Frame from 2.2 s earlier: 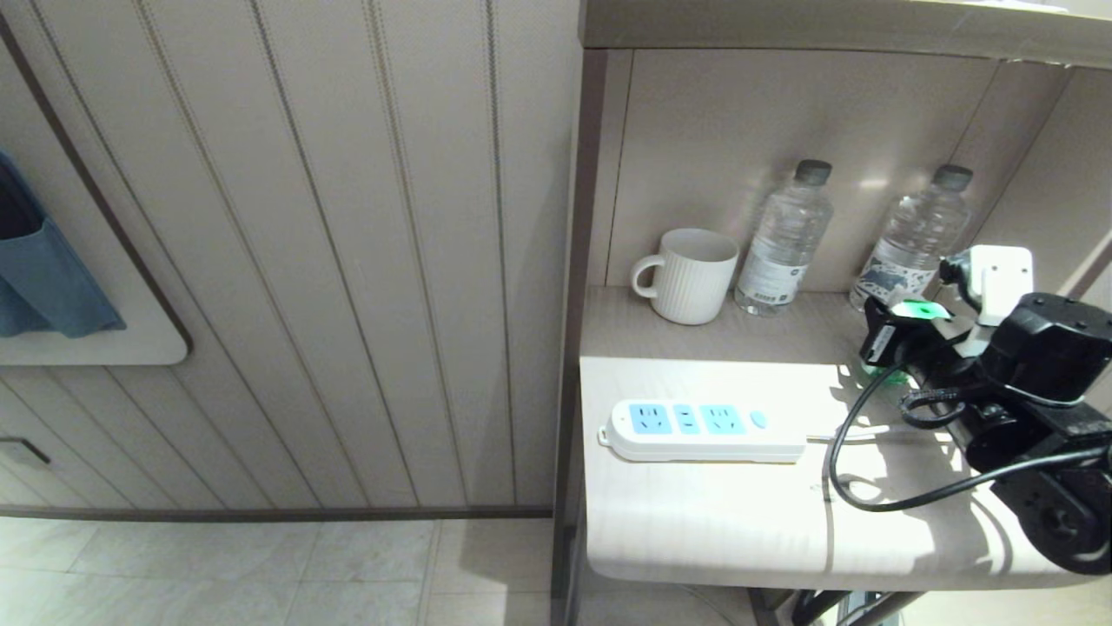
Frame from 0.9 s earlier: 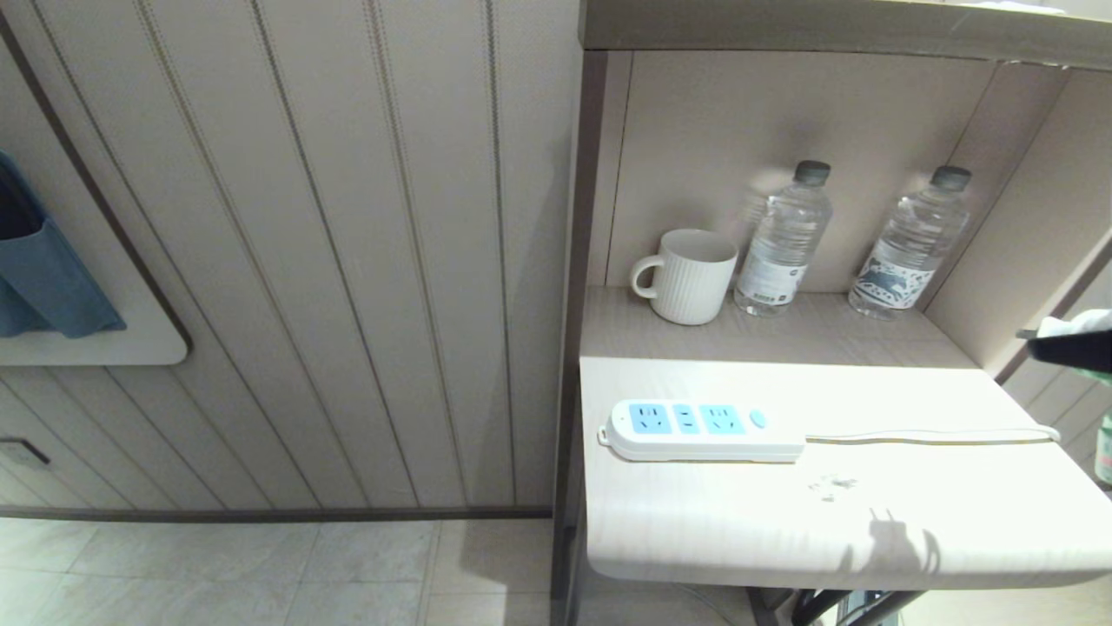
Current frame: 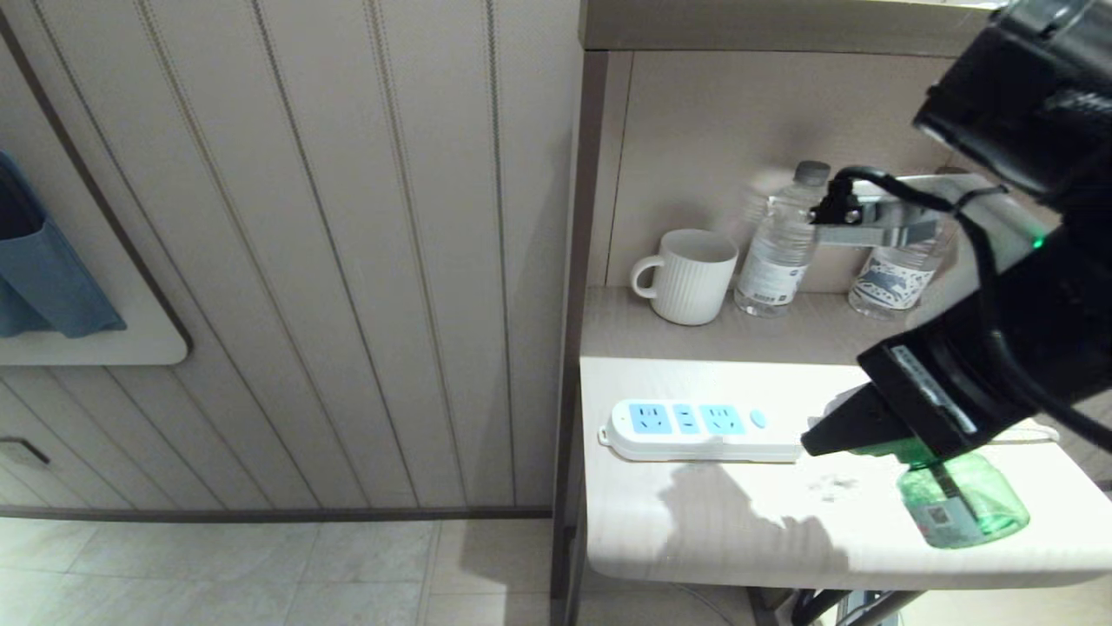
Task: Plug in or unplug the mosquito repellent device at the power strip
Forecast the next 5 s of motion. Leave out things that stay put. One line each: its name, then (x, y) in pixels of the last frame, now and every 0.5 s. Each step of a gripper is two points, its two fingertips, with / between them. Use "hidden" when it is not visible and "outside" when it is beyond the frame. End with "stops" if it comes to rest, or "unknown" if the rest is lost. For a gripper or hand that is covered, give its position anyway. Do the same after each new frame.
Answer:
green mosquito repellent device: (937, 469) (868, 478) (841, 473) (797, 453) (762, 467) (737, 482) (731, 492) (725, 502) (719, 501) (718, 495) (714, 492)
white and blue power strip: (704, 429) (704, 433) (686, 469) (672, 505) stops
right gripper: (803, 443)/(872, 416) (755, 456)/(827, 434) (735, 456)/(806, 435) (715, 439)/(780, 422) (695, 457)/(757, 442) (680, 476)/(741, 461) (677, 489)/(738, 473) (674, 502)/(735, 484) (669, 502)/(730, 485) (669, 493)/(730, 478) (665, 489)/(726, 475)

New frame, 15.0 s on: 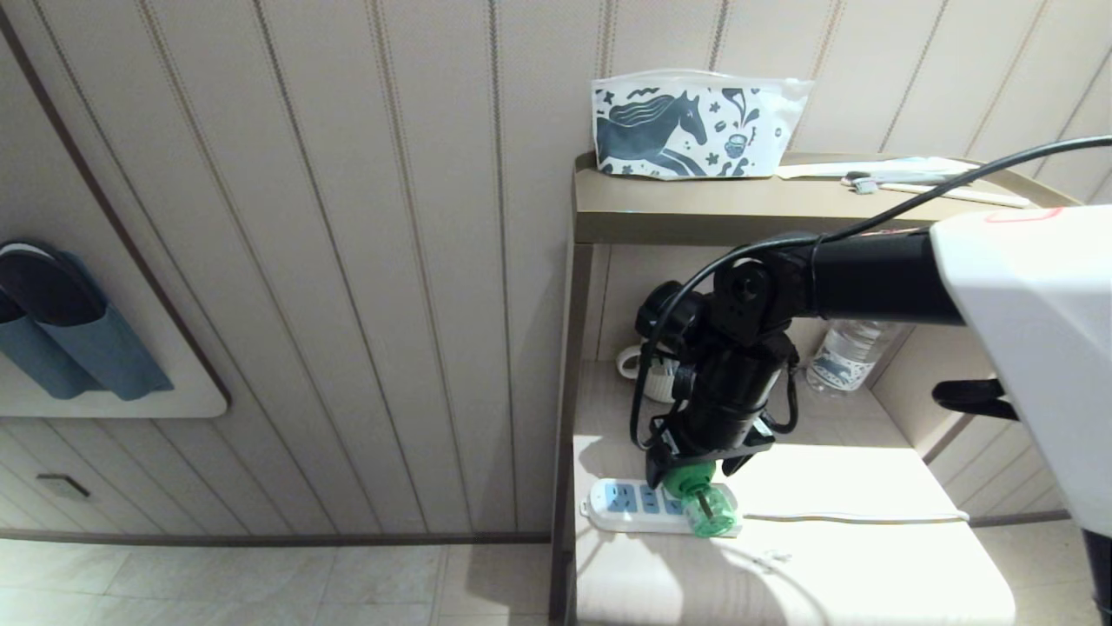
right gripper: (650, 485)/(730, 471) (677, 503)/(773, 482) (822, 510)/(924, 487) outside outside outside outside outside outside outside outside

